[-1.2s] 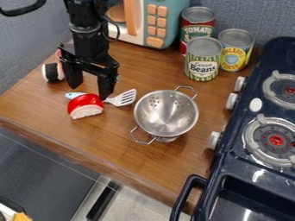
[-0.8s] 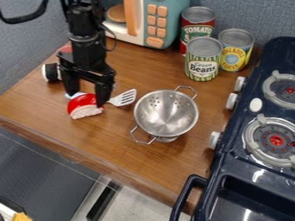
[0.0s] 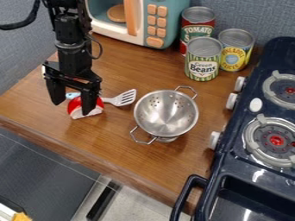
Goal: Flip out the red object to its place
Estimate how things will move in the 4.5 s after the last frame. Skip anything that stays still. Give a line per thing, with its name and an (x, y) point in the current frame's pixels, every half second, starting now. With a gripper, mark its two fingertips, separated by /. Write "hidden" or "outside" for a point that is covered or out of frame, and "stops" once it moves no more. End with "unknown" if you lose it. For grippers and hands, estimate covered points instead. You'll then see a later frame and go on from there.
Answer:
red and white toy sushi: (86, 106) (89, 105) (104, 102) (105, 102) (118, 96) (129, 91) (124, 95) (121, 98) stops
white spatula with blue handle: (103, 98) (103, 97) (102, 92) stops
black robot gripper: (58, 104)/(87, 114) (64, 105)/(90, 115) (87, 103)/(103, 110) (88, 104)/(104, 111) (99, 99)/(114, 104) (109, 96)/(124, 99) (106, 103)/(124, 102) (102, 106)/(122, 103) (94, 92)/(118, 92) (87, 78)/(115, 81)

